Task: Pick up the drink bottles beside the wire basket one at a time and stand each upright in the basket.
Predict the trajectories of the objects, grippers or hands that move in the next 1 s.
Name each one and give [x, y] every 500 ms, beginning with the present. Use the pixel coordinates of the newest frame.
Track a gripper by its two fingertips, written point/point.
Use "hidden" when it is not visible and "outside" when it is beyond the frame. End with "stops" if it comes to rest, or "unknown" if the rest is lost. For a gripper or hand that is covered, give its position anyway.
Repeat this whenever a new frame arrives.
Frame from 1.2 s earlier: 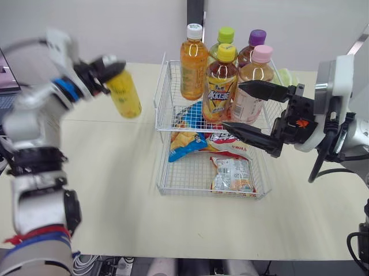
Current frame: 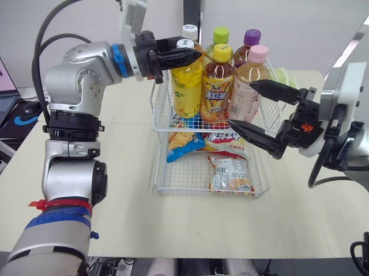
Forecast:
left gripper: [202, 53]/[193, 41] [173, 61]/[156, 44] [120, 69]/[100, 55]
right gripper: [249, 84]/[227, 120] [290, 76]/[266, 108] [355, 64]/[329, 87]

